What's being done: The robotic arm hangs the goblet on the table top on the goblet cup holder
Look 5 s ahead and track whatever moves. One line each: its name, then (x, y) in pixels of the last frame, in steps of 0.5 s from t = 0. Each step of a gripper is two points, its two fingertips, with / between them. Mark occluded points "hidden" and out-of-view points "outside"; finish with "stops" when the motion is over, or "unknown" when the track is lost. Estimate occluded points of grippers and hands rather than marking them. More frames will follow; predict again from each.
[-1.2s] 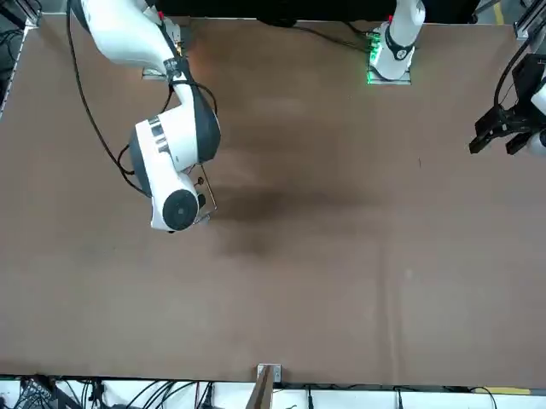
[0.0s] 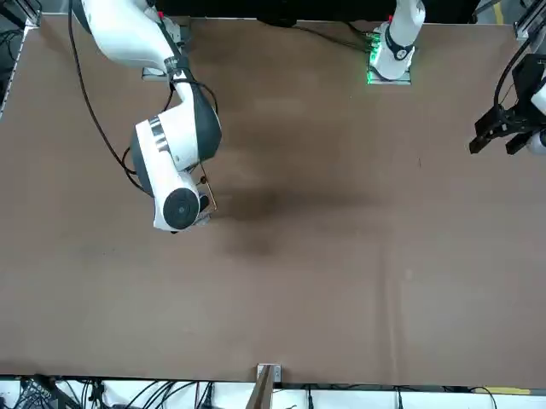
left gripper: (182, 191)/(184, 187) (184, 192)/(187, 188) (185, 192)/(188, 188) (184, 192)/(187, 188) (183, 194)/(187, 187) (182, 197)/(186, 186) (182, 197)/(186, 185) (181, 197)/(185, 185) (180, 197)/(183, 185) (172, 197)/(176, 185) (156, 199)/(158, 187)

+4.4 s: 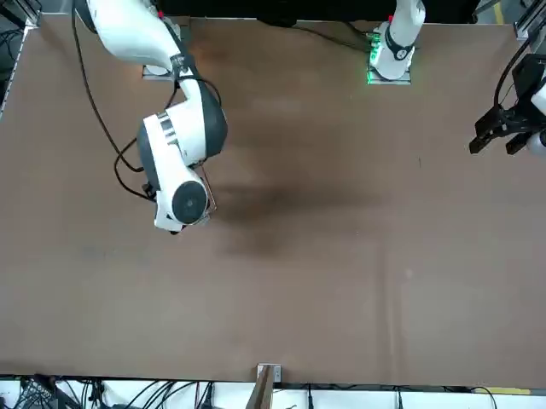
left gripper: (177, 197)/(180, 185) (160, 199)/(162, 187) (143, 201)/(144, 189) (126, 203)/(126, 191) (101, 208)/(101, 195) (84, 188)/(85, 177) (68, 168)/(70, 159) (61, 157)/(63, 149) (63, 156)/(65, 148) stops

